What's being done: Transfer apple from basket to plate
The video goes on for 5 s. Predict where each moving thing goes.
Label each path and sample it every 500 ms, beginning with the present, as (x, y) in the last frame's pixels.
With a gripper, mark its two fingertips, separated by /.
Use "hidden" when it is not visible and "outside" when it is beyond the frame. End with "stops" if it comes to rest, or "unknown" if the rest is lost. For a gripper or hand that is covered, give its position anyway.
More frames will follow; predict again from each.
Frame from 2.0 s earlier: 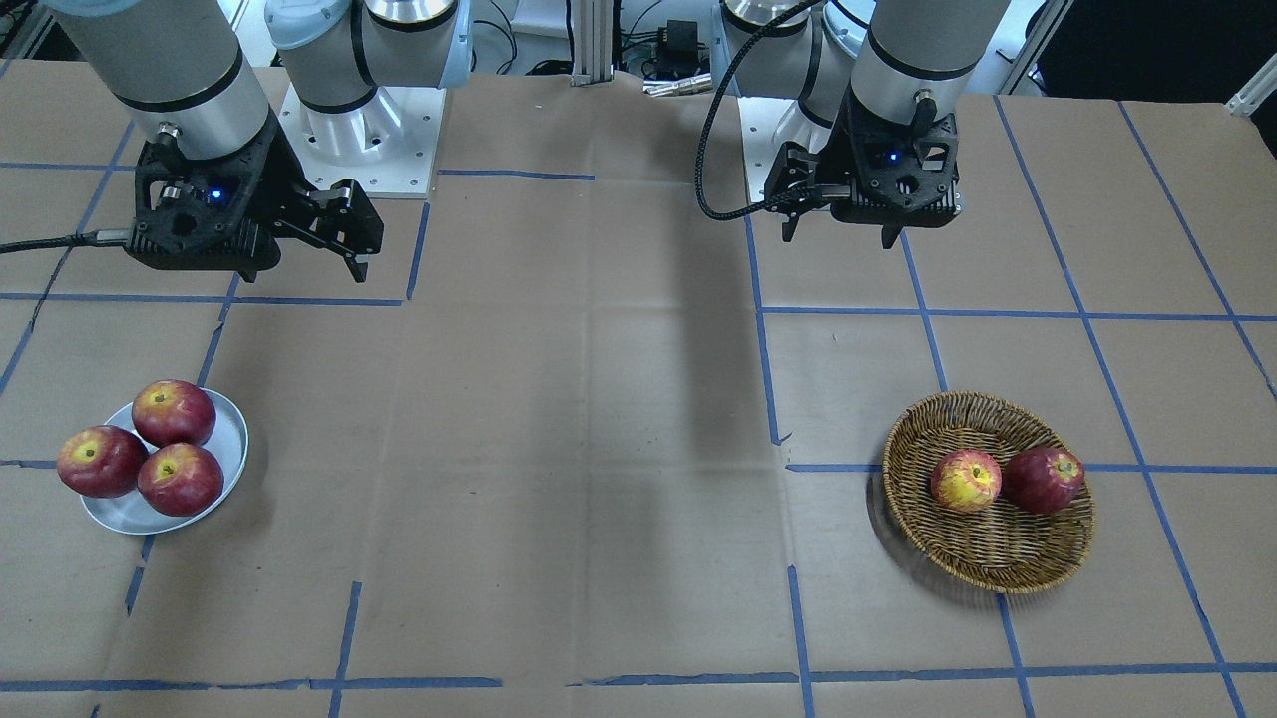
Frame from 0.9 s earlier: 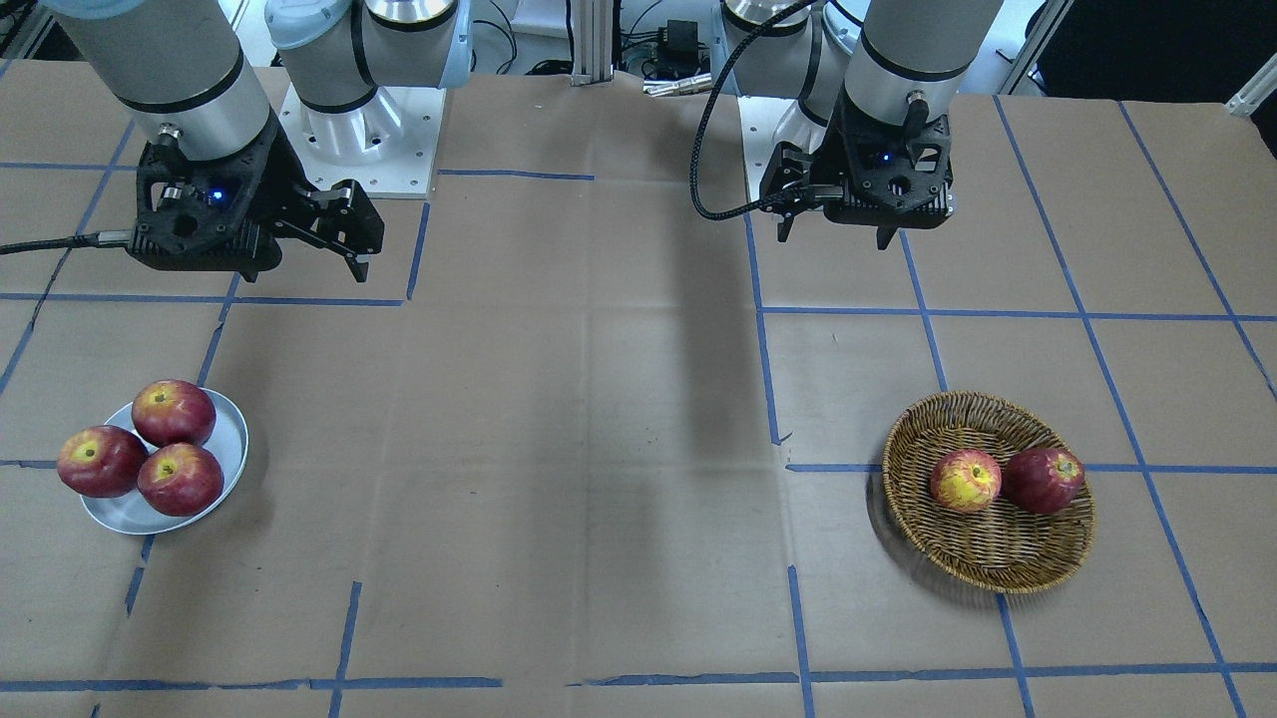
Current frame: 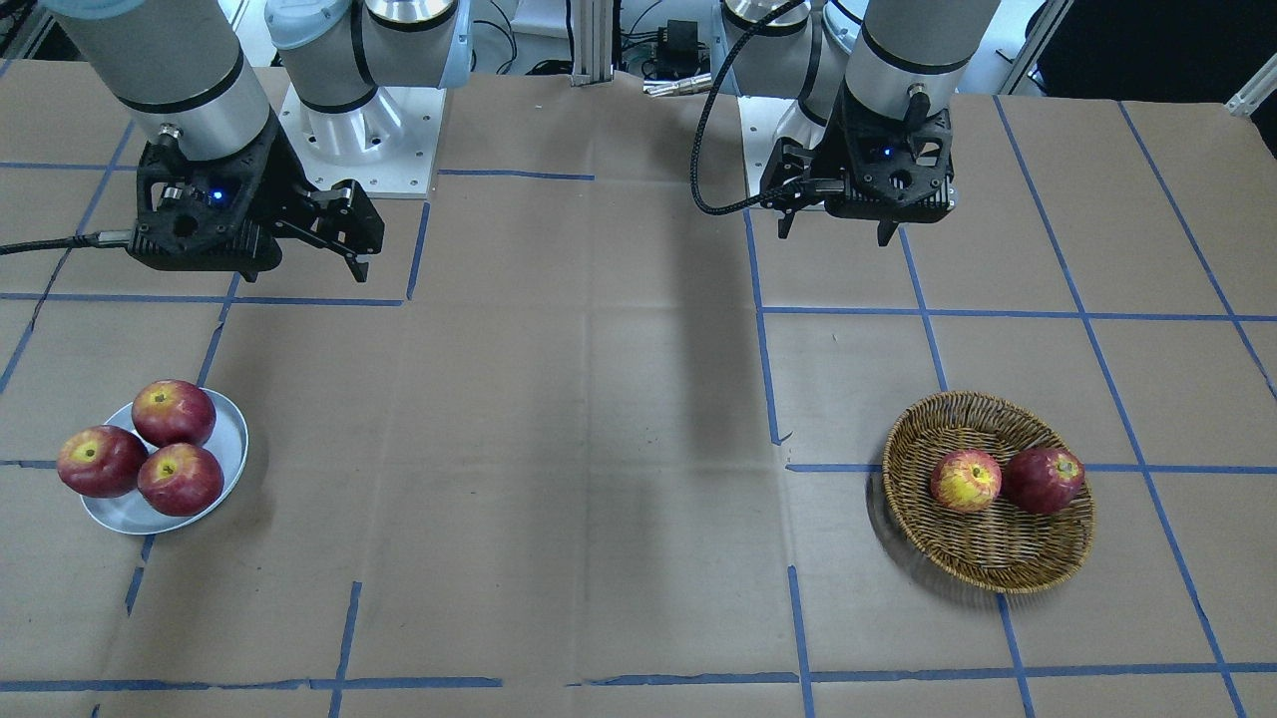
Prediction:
yellow-red apple: (966, 481) (966, 481) (966, 481) (966, 481) (966, 481) (966, 481) (966, 481) (946, 477) (882, 464) (805, 453) (696, 448)
robot's left gripper: (876, 239)/(786, 232) (876, 239)/(786, 232) (889, 265)/(800, 254) (963, 373)/(876, 349) (1030, 467)/(950, 438) (1017, 484)/(944, 456) (1001, 491)/(931, 465) (986, 489)/(926, 467) (964, 484)/(919, 474) (801, 439)/(756, 439) (657, 414)/(613, 418)

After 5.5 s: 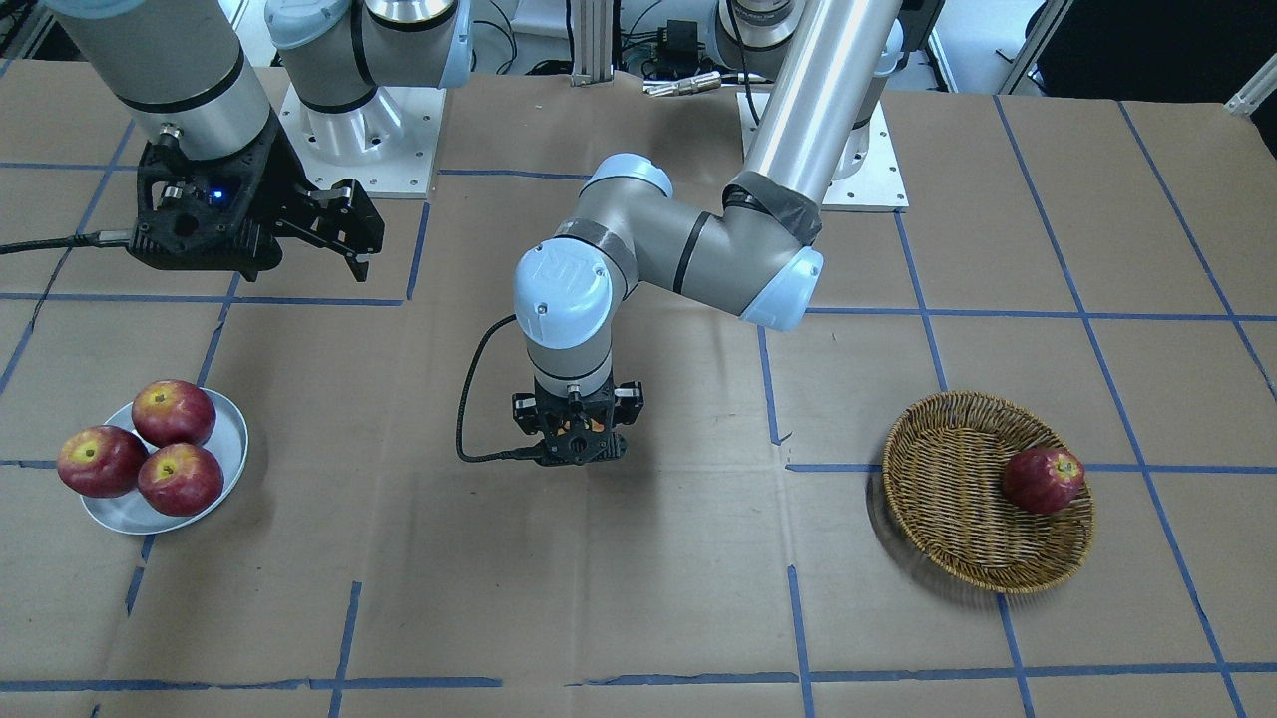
yellow-red apple: (583, 443) (583, 443) (583, 443) (583, 443) (583, 443) (583, 443) hidden hidden hidden hidden (445, 403)
robot's left gripper: (604, 428)/(562, 432) (601, 438)/(556, 442) (620, 422)/(547, 426) (732, 348)/(646, 347) (840, 264)/(749, 249) (868, 228)/(777, 208) (872, 226)/(784, 206) (874, 215)/(786, 196) stops
robot's right gripper: (360, 273)/(261, 273) (360, 273)/(261, 273) (360, 273)/(261, 273) (360, 273)/(261, 273) (381, 283)/(281, 284) (539, 357)/(450, 355) (615, 419)/(536, 419) (619, 444)/(547, 445) (614, 445)/(549, 447) (595, 441)/(551, 442) (477, 402)/(425, 403)

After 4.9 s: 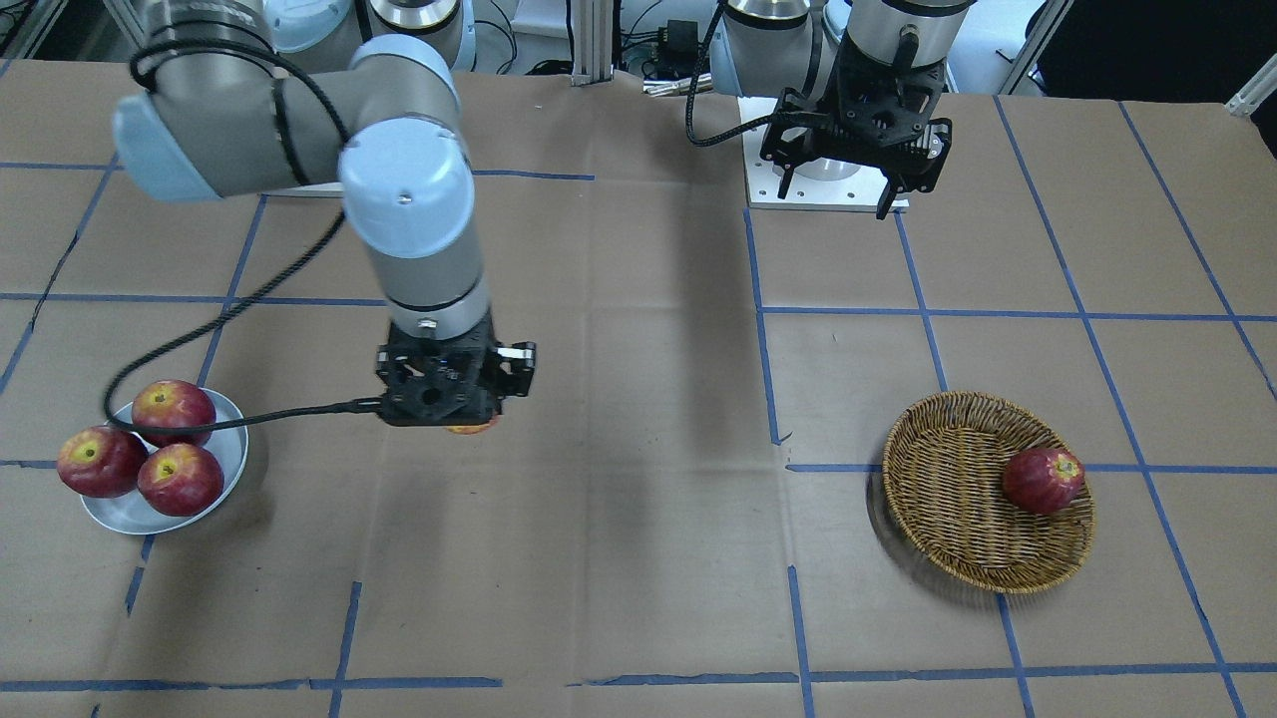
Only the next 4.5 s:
yellow-red apple: (469, 403) (267, 404) (65, 405) (88, 426) (110, 436) (121, 433) stops
robot's right gripper: (502, 405)/(451, 407) (246, 392)/(187, 400) (109, 400)/(52, 414) (130, 432)/(77, 446) (148, 438)/(98, 451) (155, 429)/(74, 450) (127, 410)/(31, 433) (188, 324)/(85, 346) (329, 259)/(228, 269) (360, 241)/(260, 249)

